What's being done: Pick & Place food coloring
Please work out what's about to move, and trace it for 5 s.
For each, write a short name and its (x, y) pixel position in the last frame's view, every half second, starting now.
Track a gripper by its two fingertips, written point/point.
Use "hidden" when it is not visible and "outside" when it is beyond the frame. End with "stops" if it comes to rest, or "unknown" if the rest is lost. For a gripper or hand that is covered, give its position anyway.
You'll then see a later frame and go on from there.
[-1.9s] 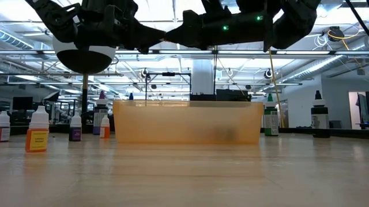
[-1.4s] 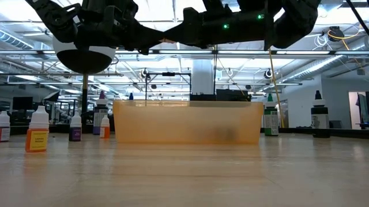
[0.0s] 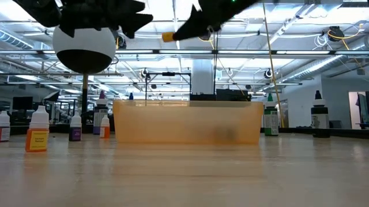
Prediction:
small yellow food coloring bottle: (175, 36) (192, 73) (200, 101) (198, 117) (205, 126) (203, 129) stops
robot's left gripper: (154, 17)/(146, 6) (149, 35)/(143, 26) (148, 41)/(142, 33) (148, 42)/(142, 34) (148, 42)/(142, 34) (148, 42)/(142, 34) (148, 42)/(142, 34) (147, 43)/(142, 35) (147, 43)/(142, 35) (146, 46)/(141, 37) (119, 46)/(112, 38)
robot's right gripper: (173, 39)/(174, 39) (188, 50)/(187, 50) (210, 105)/(208, 104) (205, 116)/(203, 116) (215, 126)/(213, 126) (210, 129)/(203, 127) (196, 82)/(193, 84) (250, 47)/(251, 47) (260, 79)/(263, 78) (267, 95)/(271, 94) (270, 104)/(274, 103)

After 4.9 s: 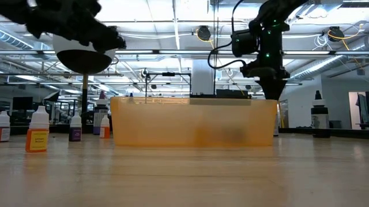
robot's left gripper: (126, 43)/(119, 35) (102, 65)/(96, 56) (102, 75)/(97, 67) stops
robot's right gripper: (270, 103)/(274, 102) (267, 104)/(271, 103) (270, 107)/(274, 106) (271, 111)/(275, 110) (265, 111)/(269, 110) (264, 111)/(269, 110) (259, 110)/(264, 110) (258, 110)/(263, 110) (258, 110)/(263, 110) (261, 122)/(266, 121) (255, 119)/(260, 118)

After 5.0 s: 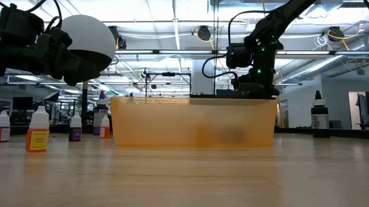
large green food coloring bottle: hidden hidden (232, 63) (210, 64) (205, 86) (205, 103) (210, 110) stops
robot's right gripper: (255, 119)/(260, 118) (258, 119)/(261, 118) (230, 68)/(233, 70) (207, 62)/(209, 64) (204, 91)/(206, 92) (206, 104)/(208, 105) (210, 115)/(211, 115) (210, 90)/(215, 93) (274, 54)/(281, 55) (323, 83)/(331, 80) (319, 111)/(329, 109)

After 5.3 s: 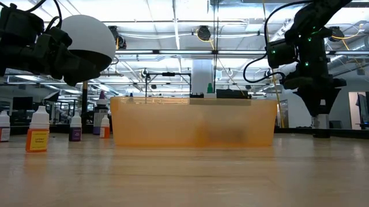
large black food coloring bottle: (320, 115) (319, 115) (261, 60) (243, 75) (236, 91) (234, 104) (232, 111) (229, 112) stops
robot's right gripper: (316, 115)/(326, 113) (317, 115)/(323, 114) (261, 65)/(265, 68) (238, 67)/(240, 70) (233, 88)/(234, 90) (235, 101)/(237, 102) (236, 112)/(238, 113) (227, 112)/(234, 113) (256, 61)/(264, 69) (268, 45)/(268, 57) (288, 45)/(280, 57)

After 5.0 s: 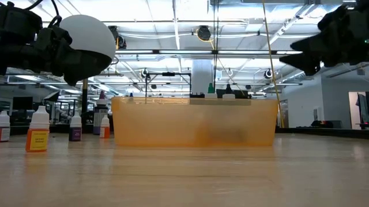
small orange food coloring bottle: (105, 127) (105, 127) (105, 127) (105, 127) (105, 127) (105, 127) (105, 127) (105, 127) (102, 125) (119, 68) hidden
robot's left gripper: (102, 71)/(98, 61) (102, 72)/(98, 56) (104, 88)/(105, 77) (117, 117)/(119, 115) (108, 133)/(109, 136) (112, 137)/(112, 140) (105, 139)/(105, 142) (103, 140)/(103, 143) (98, 137)/(98, 138) (124, 81)/(124, 81) (154, 111)/(153, 111)

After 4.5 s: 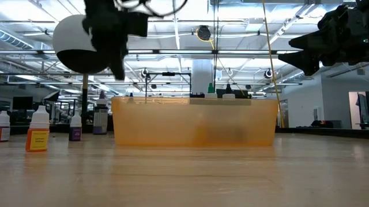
small purple food coloring bottle: (76, 127) (76, 127) (76, 127) (76, 127) (76, 127) (76, 127) (76, 127) (76, 127) (76, 126) (111, 76) hidden
robot's left gripper: (124, 81)/(124, 81) (154, 111)/(153, 111) (158, 140)/(157, 141) (155, 109)/(152, 107) (95, 101)/(90, 98) (85, 126)/(82, 126) (82, 137)/(79, 137) (84, 140)/(81, 140) (82, 140)/(81, 140) (114, 91)/(112, 90) (146, 94)/(146, 93)

